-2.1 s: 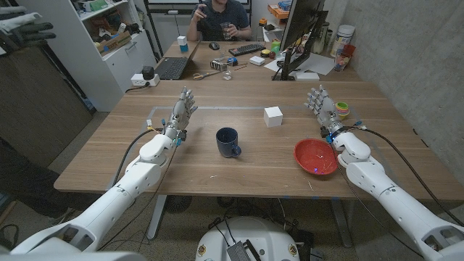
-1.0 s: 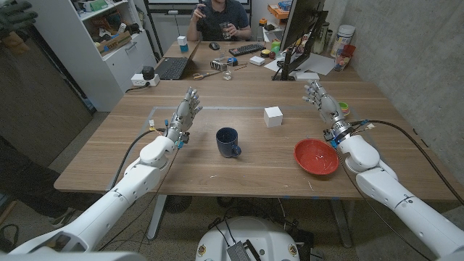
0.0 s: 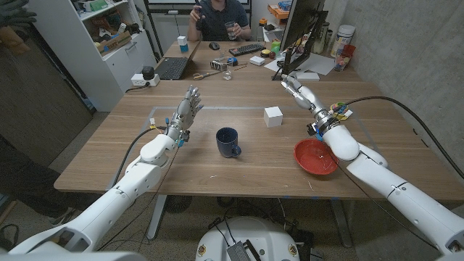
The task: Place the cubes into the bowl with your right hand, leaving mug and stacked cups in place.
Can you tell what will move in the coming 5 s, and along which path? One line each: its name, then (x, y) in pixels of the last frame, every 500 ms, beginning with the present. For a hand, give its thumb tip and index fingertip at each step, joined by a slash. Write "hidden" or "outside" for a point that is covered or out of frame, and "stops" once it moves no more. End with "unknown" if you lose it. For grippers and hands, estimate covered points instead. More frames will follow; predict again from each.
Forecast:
left robot hand: (191, 86)/(197, 88) (193, 85)/(199, 87) (194, 84)/(201, 86) (197, 83)/(204, 85) (200, 82)/(208, 84) (201, 82)/(209, 85) (199, 83)/(207, 86) (198, 84)/(205, 87) stops
right robot hand: (281, 83)/(282, 75) (267, 89)/(271, 78) (258, 95)/(262, 81) (258, 100)/(265, 85) (261, 104)/(269, 89) (264, 110)/(272, 92) (261, 116)/(268, 97) (260, 118)/(263, 102) (260, 120)/(259, 107) (259, 121)/(258, 109) (259, 122)/(258, 111)

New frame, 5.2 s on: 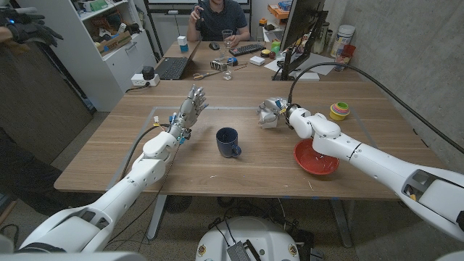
white cube: (268, 119) (268, 115) (267, 110) (267, 104) (270, 100) (275, 98) (286, 102) (297, 106) (302, 110) (307, 115) (314, 120)
left robot hand: (194, 85)/(202, 88) (194, 85)/(202, 88) (194, 86)/(202, 88) (194, 86)/(203, 88) (194, 85)/(202, 88) (194, 83)/(202, 86) (198, 83)/(206, 85) (202, 82)/(210, 85) (205, 82)/(212, 85) (207, 82)/(215, 85) (210, 81)/(217, 85)
right robot hand: (259, 123)/(257, 112) (258, 119)/(257, 107) (257, 115)/(256, 103) (257, 109)/(257, 96) (259, 104)/(259, 91) (264, 102)/(265, 88) (275, 105)/(276, 92) (286, 109)/(286, 95) (290, 113)/(291, 100) (296, 117)/(297, 104) (303, 123)/(303, 110)

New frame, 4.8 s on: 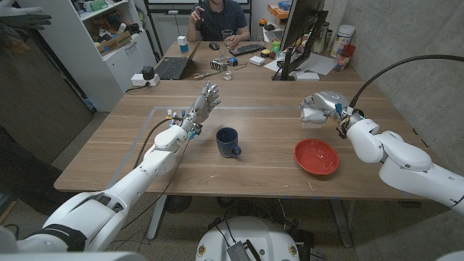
white cube: (311, 117) (319, 125) (325, 132) (325, 140) (322, 144) (317, 147) (314, 150) (312, 152) (311, 153) stops
left robot hand: (209, 81)/(216, 85) (212, 81)/(219, 85) (215, 80)/(223, 84) (217, 79)/(224, 83) stops
right robot hand: (300, 120)/(300, 107) (307, 128)/(308, 113) (312, 135)/(313, 120) (311, 141)/(313, 128) (307, 146)/(309, 131) (303, 149)/(304, 134) (300, 152)/(301, 137) (298, 155)/(300, 140) (297, 156)/(298, 142) stops

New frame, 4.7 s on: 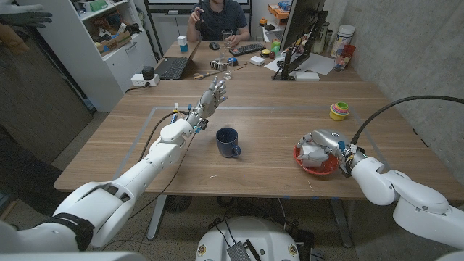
red bowl: (316, 157) (316, 157) (315, 157) (311, 157) (307, 158) stops
right robot hand: (297, 158)/(297, 145) (297, 158)/(299, 146) (297, 156)/(299, 146) (294, 155)/(298, 143) (291, 153)/(297, 140) (290, 152)/(296, 137) (288, 149)/(294, 134) (286, 146)/(292, 131) (285, 143)/(291, 128) (284, 140)/(290, 123) (284, 137)/(289, 117)

